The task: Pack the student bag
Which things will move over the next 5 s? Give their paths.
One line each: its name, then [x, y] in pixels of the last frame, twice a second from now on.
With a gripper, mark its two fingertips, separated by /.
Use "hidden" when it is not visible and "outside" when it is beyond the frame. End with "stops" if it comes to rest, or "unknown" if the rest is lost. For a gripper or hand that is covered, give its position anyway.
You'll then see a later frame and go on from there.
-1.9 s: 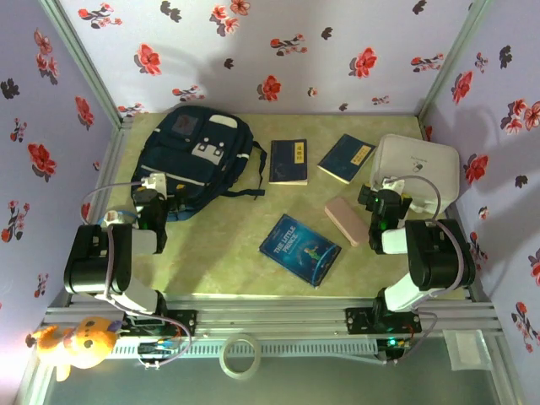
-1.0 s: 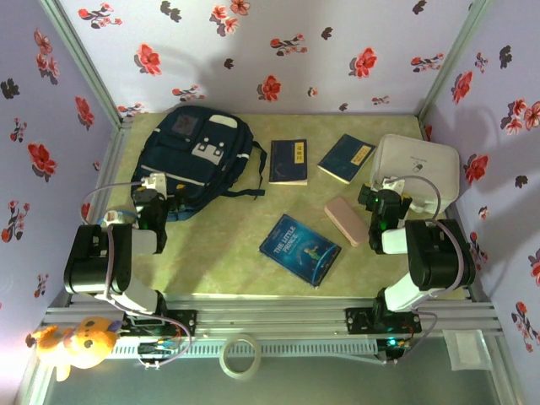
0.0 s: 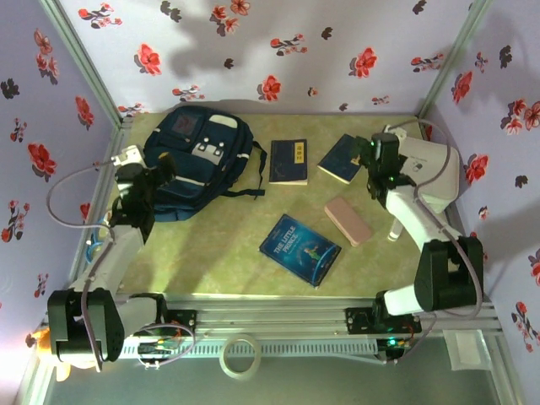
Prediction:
navy blue backpack: [194, 162] [194, 162] [196, 163] [203, 168] stops
left gripper: [130, 164]/[165, 154] [166, 169]/[181, 155] [192, 181]/[195, 164] [212, 196]/[217, 178] [238, 198]/[242, 183] [240, 190]/[243, 180] [242, 181]/[245, 177] [222, 176]/[225, 173] [210, 173]/[214, 170] stops
right gripper: [357, 138]/[395, 147] [308, 160]/[324, 153] [266, 172]/[272, 156] [254, 170]/[260, 153] [267, 166]/[273, 150] [273, 167]/[280, 152] [279, 168]/[287, 154] [267, 169]/[271, 155] [256, 170]/[257, 155] [249, 169]/[251, 156] [247, 167]/[248, 158]

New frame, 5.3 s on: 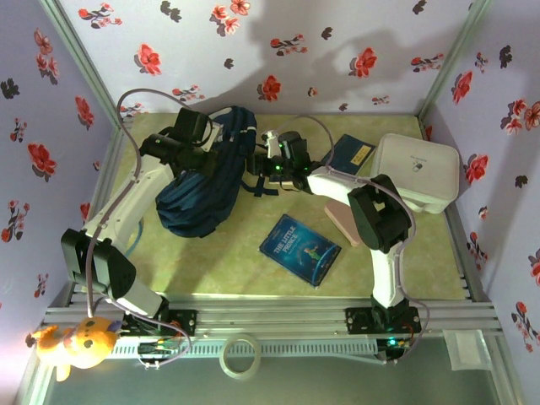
navy blue backpack: [205, 171] [205, 171] [209, 171] [213, 169] [214, 165] [214, 163] [214, 164] [214, 164] [213, 164] [211, 161] [208, 159]
left gripper: [210, 173]/[213, 170] [210, 173]/[213, 170] [220, 167]/[223, 165] [230, 161]/[233, 159] [235, 156]/[239, 154] [235, 154]/[239, 151] [232, 154]/[236, 151] [230, 154]/[233, 150] [229, 161]/[233, 156] [232, 181]/[238, 172] [235, 200]/[243, 188]
right gripper: [246, 167]/[247, 160] [247, 167]/[248, 163] [246, 185]/[245, 180] [245, 199]/[244, 194] [245, 204]/[244, 198] [245, 201]/[241, 192] [247, 190]/[239, 178] [250, 180]/[236, 164] [249, 171]/[234, 155] [243, 164]/[232, 152] [237, 157]/[231, 150]

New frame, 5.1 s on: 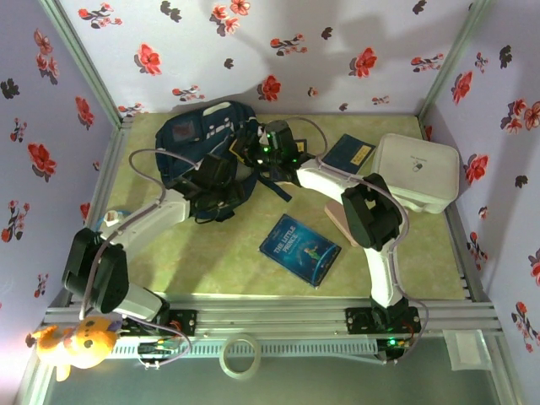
left gripper: [235, 204]/[244, 191] [236, 197]/[243, 188] [238, 193]/[240, 190] [225, 199]/[228, 196] [213, 205]/[215, 202] [213, 207]/[216, 203] [223, 206]/[226, 202] [224, 207]/[226, 203] [213, 206]/[215, 203] [201, 204]/[203, 201] [210, 204]/[212, 200]
right gripper: [235, 155]/[230, 149] [235, 154]/[230, 149] [235, 154]/[230, 149] [238, 154]/[234, 149] [242, 154]/[238, 149] [253, 169]/[244, 158] [268, 196]/[251, 172] [268, 196]/[255, 179] [267, 187]/[260, 178] stops

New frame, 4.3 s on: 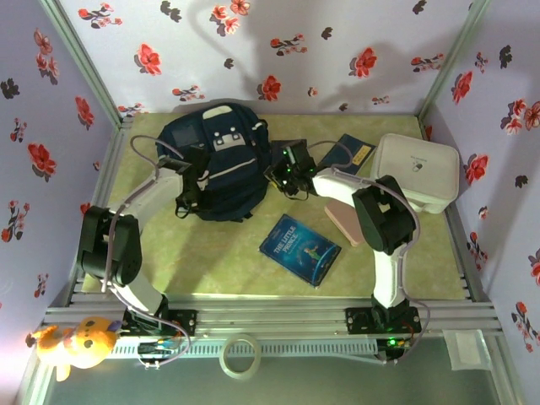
navy blue backpack: [213, 160] [215, 159] [217, 158] [219, 157] [221, 155] [213, 152] [204, 154] stops
left gripper: [197, 204]/[200, 201] [206, 204]/[209, 201] [215, 204]/[217, 200] [224, 203]/[226, 200] [203, 195]/[206, 192] [183, 184]/[186, 180] [165, 179]/[167, 169] [165, 182]/[166, 166] [175, 186]/[174, 168] [194, 191]/[195, 174] [220, 198]/[225, 184]
right gripper: [268, 179]/[264, 174] [268, 183]/[263, 177] [268, 187]/[262, 181] [267, 191]/[262, 184] [268, 183]/[263, 177] [250, 181]/[246, 175] [242, 179]/[238, 170] [258, 195]/[256, 183] [264, 218]/[263, 206] [270, 226]/[269, 215] [283, 227]/[283, 219]

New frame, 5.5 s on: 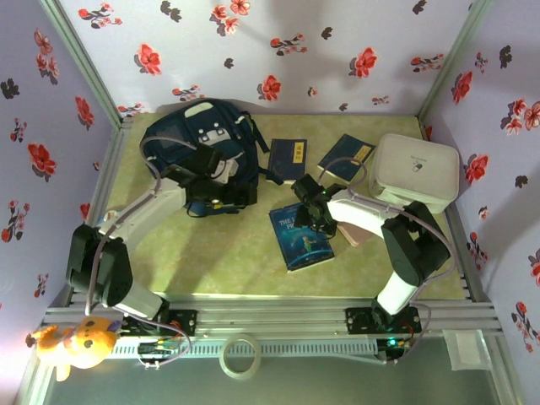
The Little Prince book: [301, 235] [292, 237] [283, 238] [281, 239] [286, 233] [290, 229] [269, 199] [247, 163] [235, 137] [235, 132] [232, 139]
left gripper: [246, 206]/[256, 194] [249, 220]/[262, 211] [252, 234]/[269, 228] [256, 237]/[273, 230] [266, 226]/[277, 220] [273, 220]/[280, 215] [252, 193]/[257, 189] [229, 164]/[233, 157] [215, 147]/[220, 136] [213, 143]/[218, 132] [210, 154]/[216, 141]
right gripper: [297, 227]/[296, 222] [295, 230]/[293, 225] [292, 233]/[291, 229] [293, 235]/[292, 231] [298, 235]/[296, 231] [300, 233]/[298, 228] [293, 207]/[291, 198] [281, 187]/[275, 170] [267, 181]/[259, 158] [256, 168]/[253, 143] [256, 156]/[252, 144]

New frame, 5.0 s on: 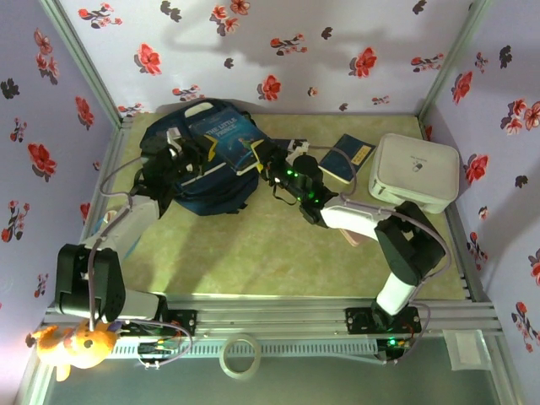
navy blue backpack: [201, 156] [201, 156] [201, 156] [201, 156] [201, 156] [202, 157] [207, 161] [213, 168] [217, 169] stops
The Little Prince book: [232, 139] [246, 157] [273, 167] [287, 171] [296, 174] [298, 174] [296, 169] [277, 181] [243, 160] [226, 163] [210, 158]
left gripper: [210, 154]/[216, 141] [209, 175]/[220, 157] [223, 183]/[231, 169] [227, 186]/[237, 173] [228, 185]/[239, 175] [228, 178]/[232, 174] [219, 166]/[223, 163] stops
right gripper: [256, 156]/[252, 144] [262, 165]/[261, 160] [286, 177]/[285, 172] [299, 181]/[297, 176] [307, 183]/[305, 178] [308, 182]/[306, 177] [309, 179]/[307, 174] [295, 192]/[293, 187] [261, 167]/[259, 162] [246, 170]/[244, 164] [233, 166]/[231, 159]

